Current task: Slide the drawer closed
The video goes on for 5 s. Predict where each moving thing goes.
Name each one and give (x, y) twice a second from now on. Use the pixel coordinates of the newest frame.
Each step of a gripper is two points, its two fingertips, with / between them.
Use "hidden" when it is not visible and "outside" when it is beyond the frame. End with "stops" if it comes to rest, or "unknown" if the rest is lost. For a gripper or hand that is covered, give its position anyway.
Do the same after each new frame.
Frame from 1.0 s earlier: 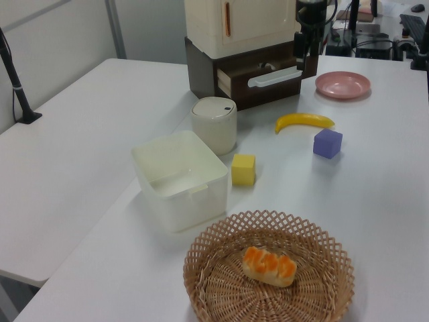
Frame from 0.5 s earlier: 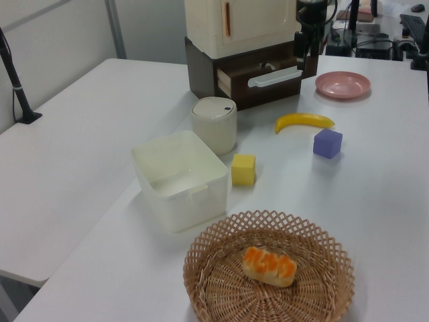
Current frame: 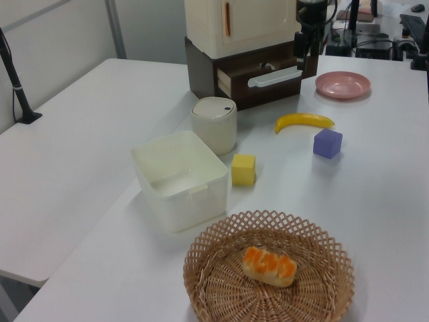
dark brown drawer with white handle: (267, 70) (267, 70) (267, 70) (267, 70) (267, 70) (267, 70) (267, 70) (267, 70) (267, 70) (263, 67) (259, 62)
gripper: (314, 58)/(302, 71) (314, 58)/(302, 71) (314, 58)/(302, 71) (314, 58)/(302, 71) (314, 58)/(302, 71) (314, 58)/(302, 71) (310, 67)/(295, 76) (290, 89)/(279, 92) (282, 92)/(274, 94) (272, 84)/(264, 85) (268, 68)/(261, 69)

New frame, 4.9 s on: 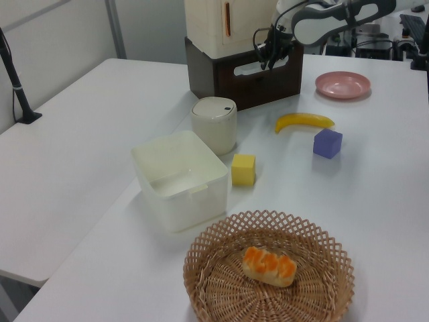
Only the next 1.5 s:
gripper: (269, 69)/(262, 70) (264, 61)/(257, 62) (280, 64)/(269, 69) (318, 48)/(308, 59)

